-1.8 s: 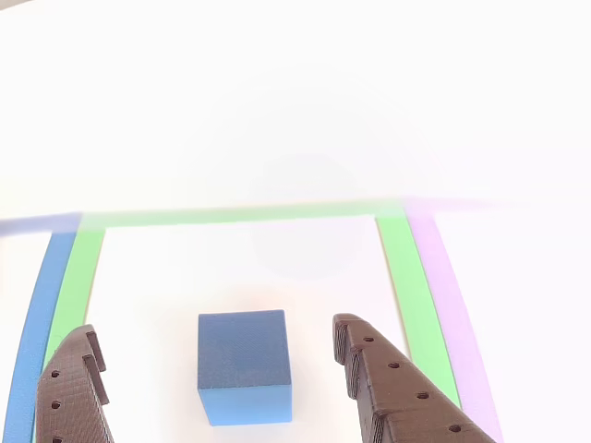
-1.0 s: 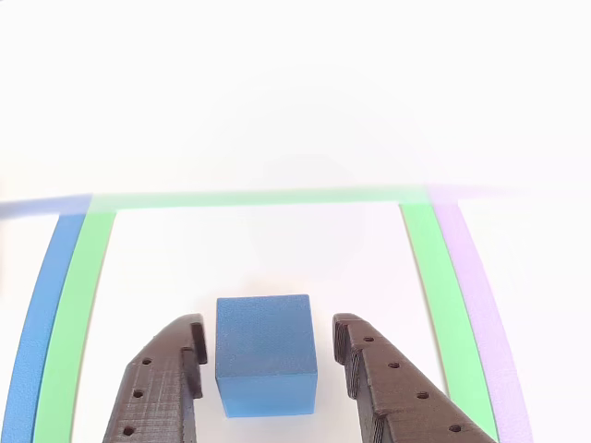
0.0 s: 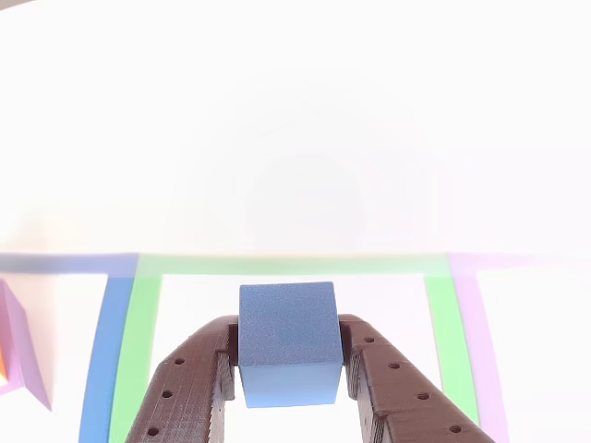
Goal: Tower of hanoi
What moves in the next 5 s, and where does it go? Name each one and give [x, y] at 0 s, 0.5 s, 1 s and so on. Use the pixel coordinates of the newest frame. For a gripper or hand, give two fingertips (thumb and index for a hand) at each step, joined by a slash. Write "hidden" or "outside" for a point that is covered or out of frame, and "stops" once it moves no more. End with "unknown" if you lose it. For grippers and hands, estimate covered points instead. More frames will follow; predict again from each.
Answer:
small blue cube: [290, 344] [290, 344] [290, 344] [290, 344] [290, 344] [290, 344] [290, 344] [290, 344] [282, 346] [257, 345] [247, 314]
green cube: hidden hidden [222, 237] [309, 229] [318, 317] [309, 409] [306, 416] [292, 401] [282, 399] [263, 392] [253, 350]
orange cube: [2, 367] [124, 292] [229, 246] [311, 242] [318, 334] [309, 428] [304, 433] [296, 425] [288, 423] [269, 412] [259, 365]
large purple cube: [17, 349] [135, 291] [236, 255] [313, 252] hidden hidden hidden hidden hidden [277, 425] [266, 377]
black two-finger gripper: [235, 318]/[341, 317] [235, 319]/[341, 318] [235, 319]/[341, 318] [235, 319]/[341, 318] [235, 318]/[341, 317] [235, 317]/[341, 317] [235, 317]/[341, 317] [235, 317]/[341, 317] [214, 318]/[340, 317] [162, 320]/[337, 317] [208, 321]/[337, 317]

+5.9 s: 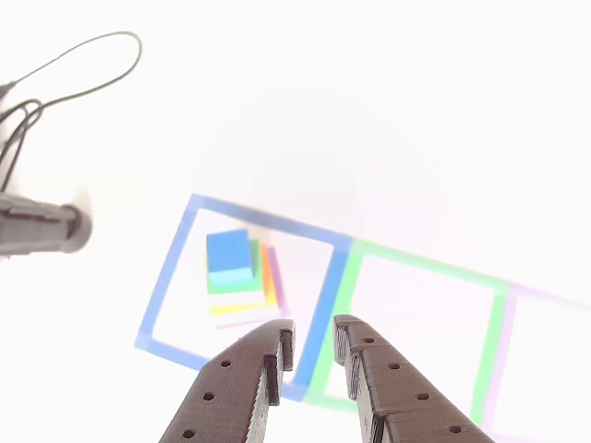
small blue cube: [229, 258] [182, 280] [134, 302] [87, 324] [45, 369] [16, 407] [9, 434] [9, 435] [20, 438] [30, 440] [25, 439]
green cube: [235, 273] [198, 294] [161, 314] [125, 334] [78, 368] [47, 398] [39, 423] [38, 424] [53, 430] stops
orange cube: [241, 281] [211, 301] [181, 320] [151, 339] [108, 366] [79, 391] [67, 412] [66, 413] [82, 417] stops
large purple cube: [248, 290] [224, 308] [201, 325] [178, 343] [138, 362] [108, 380] [95, 395] [94, 396] [109, 403] stops

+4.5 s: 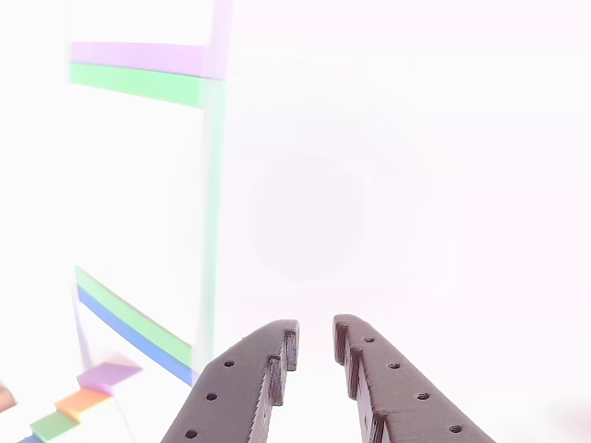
large purple cube: [114, 407] [111, 404] [110, 401] [110, 401] [110, 401] [110, 401] [110, 401] [112, 400] [71, 318] [6, 200] hidden
human hand: outside outside outside outside outside outside outside [133, 402]/[49, 362] [162, 412]/[94, 362] outside outside

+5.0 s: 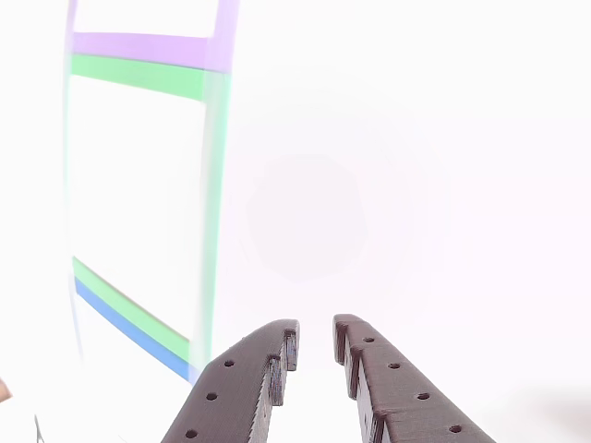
small blue cube: hidden hidden hidden hidden hidden hidden hidden hidden [460, 236] [321, 207] [238, 216]
green cube: hidden hidden hidden hidden hidden hidden hidden hidden [459, 254] [322, 226] [244, 242]
orange cube: hidden hidden hidden hidden hidden hidden hidden hidden [454, 267] [321, 238] [247, 260]
large purple cube: hidden hidden hidden hidden hidden hidden hidden hidden [451, 276] [321, 249] [250, 275]
black two-finger gripper: [295, 322]/[337, 317] [295, 322]/[337, 317] [295, 322]/[337, 317] [295, 322]/[337, 317] [295, 322]/[337, 317] [295, 322]/[337, 317] [295, 322]/[337, 318] [295, 323]/[337, 318] [280, 322]/[337, 318] [226, 320]/[337, 318] [155, 320]/[338, 318]

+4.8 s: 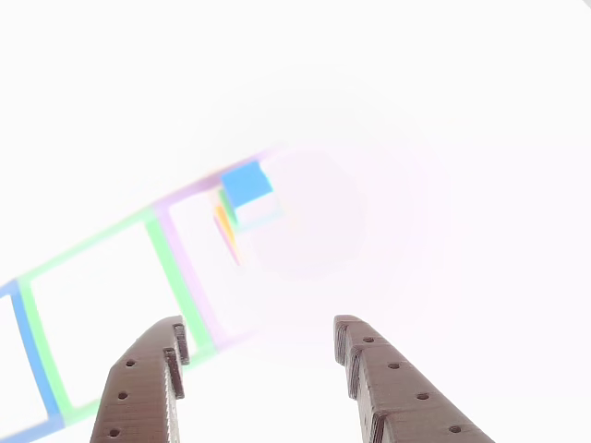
small blue cube: [249, 192] [218, 245] [186, 268] [191, 290] [231, 323] [246, 352] [268, 349] [286, 346] stops
green cube: [252, 212] [229, 278] [202, 309] [208, 337] [245, 370] [259, 394] [278, 394] [288, 396] [328, 435] [339, 291] [379, 228]
orange cube: [253, 225] [235, 303] [212, 339] [219, 372] [253, 402] [265, 421] [280, 422] [291, 426] hidden [331, 302] [372, 239]
large purple cube: [255, 237] [241, 323] [224, 367] [230, 399] [261, 422] [270, 435] [284, 437] hidden hidden [324, 311] [367, 248]
black two-finger gripper: [179, 318]/[338, 318] [127, 322]/[338, 318] [109, 324]/[338, 317] [100, 326]/[337, 317] [108, 325]/[337, 317] [130, 322]/[337, 317] [193, 318]/[337, 317] [230, 318]/[339, 317] [235, 318]/[339, 317] stops

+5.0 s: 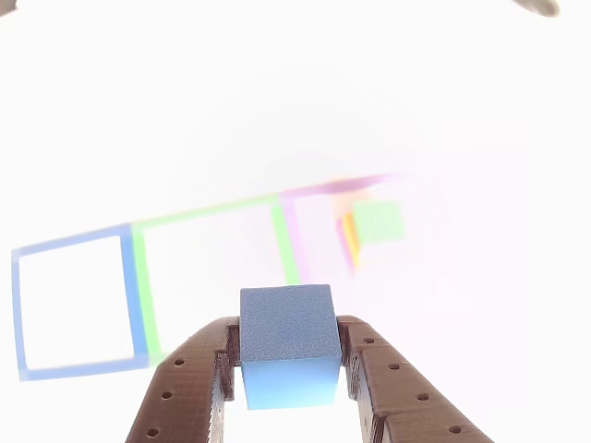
small blue cube: [290, 346] [290, 345] [290, 345] [290, 345] [290, 344] [276, 382] [262, 420] [269, 371] [203, 259] [139, 286] [77, 349]
green cube: [379, 228] [521, 206] hidden hidden hidden hidden [586, 295] [531, 319] [382, 191] [301, 184] [238, 208]
orange cube: [372, 239] [504, 219] [531, 230] [558, 242] [585, 254] [580, 300] [574, 346] [508, 330] [372, 203] [299, 201] [242, 230]
large purple cube: [367, 248] [486, 231] [515, 259] [544, 287] [573, 316] [563, 349] [553, 382] [489, 342] [365, 213] [300, 215] [250, 250]
black two-finger gripper: [235, 319]/[339, 318] [235, 318]/[339, 317] [235, 318]/[339, 317] [235, 317]/[339, 316] [235, 317]/[339, 316] [189, 319]/[338, 316] [143, 321]/[337, 317] [260, 319]/[337, 317] [285, 322]/[338, 318] [228, 326]/[338, 318] [151, 329]/[338, 318]

